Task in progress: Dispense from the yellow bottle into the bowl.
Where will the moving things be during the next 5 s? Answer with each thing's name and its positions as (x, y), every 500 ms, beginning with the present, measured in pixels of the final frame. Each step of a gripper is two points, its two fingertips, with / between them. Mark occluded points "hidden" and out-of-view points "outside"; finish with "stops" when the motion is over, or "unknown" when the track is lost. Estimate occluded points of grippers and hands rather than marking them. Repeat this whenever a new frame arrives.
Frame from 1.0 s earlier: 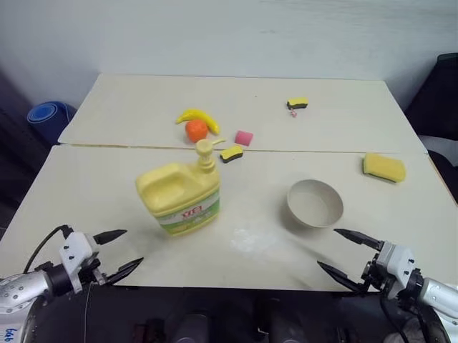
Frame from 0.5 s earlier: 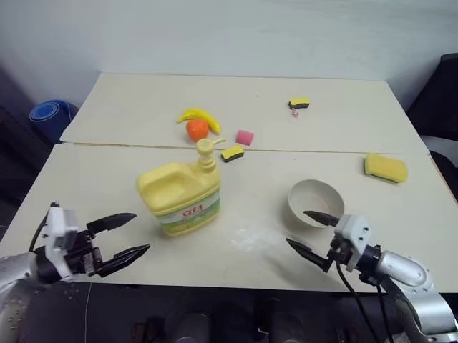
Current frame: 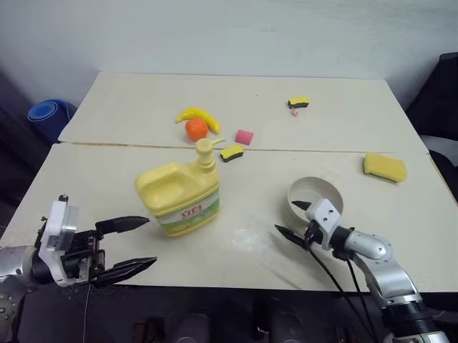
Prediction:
yellow pump bottle: (180, 194) (177, 193) (175, 193) (174, 193) (174, 193) (174, 193) (174, 193) (172, 194) (171, 193) (175, 192) (179, 189)
beige bowl: (315, 202) (308, 197) (283, 169) (250, 143) (238, 141) (236, 143) (232, 144) (228, 146) (228, 146) (225, 139) (222, 140)
left gripper: (150, 219)/(157, 259) (147, 196)/(152, 238) (166, 134)/(170, 148) (203, 128)/(203, 131) (209, 133)/(209, 136) (208, 138)/(208, 141) (205, 146)/(205, 149) (202, 149)/(202, 152) (198, 130)/(198, 133) (204, 135)/(204, 138) (206, 141)/(206, 144)
right gripper: (291, 202)/(274, 225) (290, 208)/(283, 211) (270, 185)/(264, 191) (243, 162)/(238, 171) (234, 160)/(229, 170) (232, 161)/(227, 171) (228, 163)/(223, 172) (225, 165)/(221, 174) (225, 164)/(220, 174) (223, 158)/(218, 168) (220, 160)/(215, 170)

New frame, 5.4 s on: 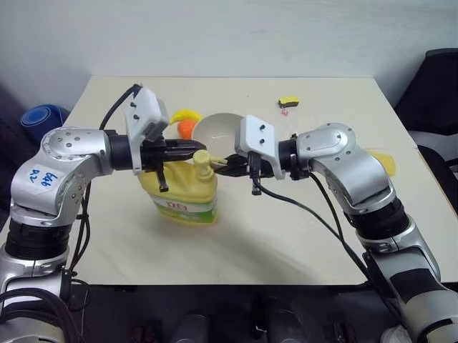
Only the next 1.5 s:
beige bowl: (220, 140) (246, 163) (281, 189) (308, 210)
left gripper: (207, 146)/(207, 149) (181, 168)/(185, 175) (148, 195)/(157, 205) (121, 218)/(139, 236)
right gripper: (218, 161)/(213, 171) (242, 180)/(238, 192) (274, 200)/(270, 216) (303, 213)/(296, 241)

